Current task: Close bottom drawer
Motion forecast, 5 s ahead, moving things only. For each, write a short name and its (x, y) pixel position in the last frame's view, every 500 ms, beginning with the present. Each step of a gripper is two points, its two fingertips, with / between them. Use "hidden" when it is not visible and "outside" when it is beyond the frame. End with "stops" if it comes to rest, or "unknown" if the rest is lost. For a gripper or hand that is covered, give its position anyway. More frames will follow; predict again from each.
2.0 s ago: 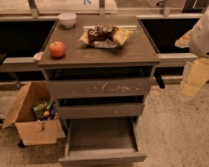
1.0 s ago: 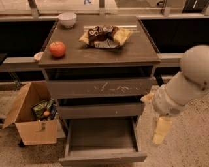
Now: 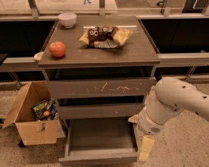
robot gripper with yellow fingers: (128, 120)/(141, 162) (126, 129)/(138, 166) (123, 136)/(135, 166) (121, 146)/(130, 166) (120, 154)/(126, 166) (119, 161)/(122, 166) (118, 164)/(120, 166) (117, 166)/(118, 166) (116, 166)/(118, 166) (115, 166)/(118, 166) (114, 160)/(121, 166)

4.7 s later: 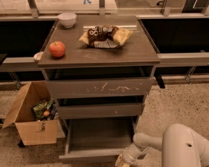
grey wooden drawer: (102, 141) (102, 139) (102, 136) (102, 136) (102, 134) (101, 132) (101, 130) (101, 127) (101, 126) (101, 126) (100, 123)
robot gripper with yellow fingers: (115, 165)/(119, 166) (114, 158)/(122, 166) (114, 152)/(124, 166) (114, 155)/(120, 166) (115, 154)/(119, 163) (115, 151)/(118, 157) (116, 149)/(118, 151) (117, 147)/(118, 149) (116, 145)/(118, 150) (116, 142)/(118, 153) (116, 137)/(120, 156)

